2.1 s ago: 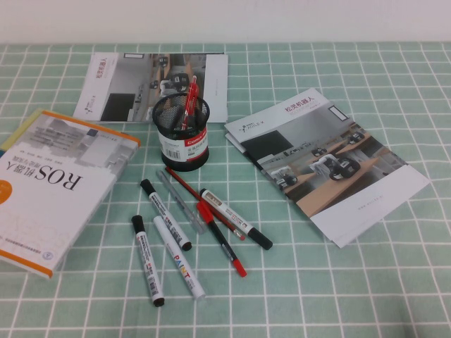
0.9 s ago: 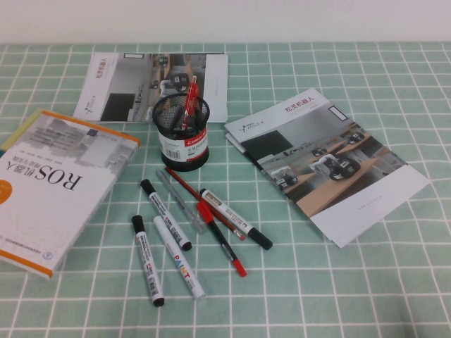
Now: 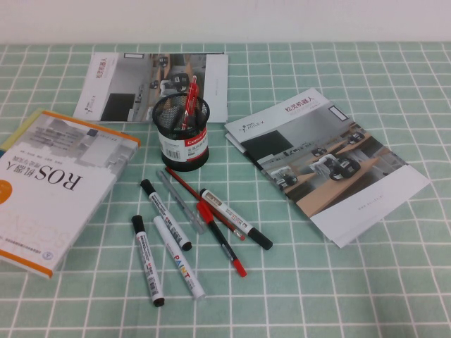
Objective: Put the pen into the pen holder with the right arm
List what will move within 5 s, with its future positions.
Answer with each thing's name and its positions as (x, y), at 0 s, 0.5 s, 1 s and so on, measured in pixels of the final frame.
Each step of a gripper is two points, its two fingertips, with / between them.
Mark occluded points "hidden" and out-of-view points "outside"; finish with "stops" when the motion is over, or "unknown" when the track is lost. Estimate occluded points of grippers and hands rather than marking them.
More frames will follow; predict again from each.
white marker with black cap: (236, 218) (236, 218) (236, 218) (236, 218) (236, 218) (236, 218) (246, 210) (251, 213) (262, 201) (259, 132) (244, 60)
robot's right gripper: outside outside (431, 205)/(431, 205) (309, 183)/(309, 183) (241, 197)/(241, 197) (230, 218)/(241, 209) (229, 211)/(241, 200) (241, 212)/(247, 206) (250, 200)/(256, 194) (256, 140)/(265, 134) (237, 54)/(247, 51)

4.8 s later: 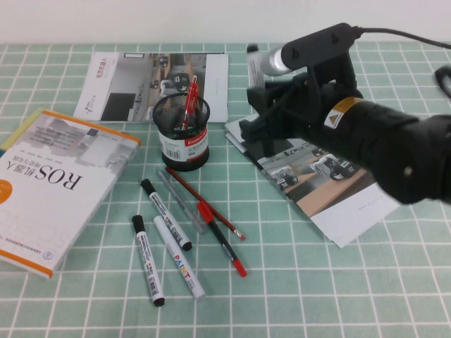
white marker with black cap: (257, 90) (218, 48) (191, 66) (194, 86) (192, 102) (190, 111) stops
robot's right gripper: (252, 97)/(262, 93) (205, 44)/(214, 40) (188, 64)/(196, 62) (191, 80)/(199, 78) (186, 84)/(206, 79) (179, 59)/(194, 54) (219, 57)/(219, 57) (274, 175)/(274, 174) (396, 250)/(396, 250) outside outside

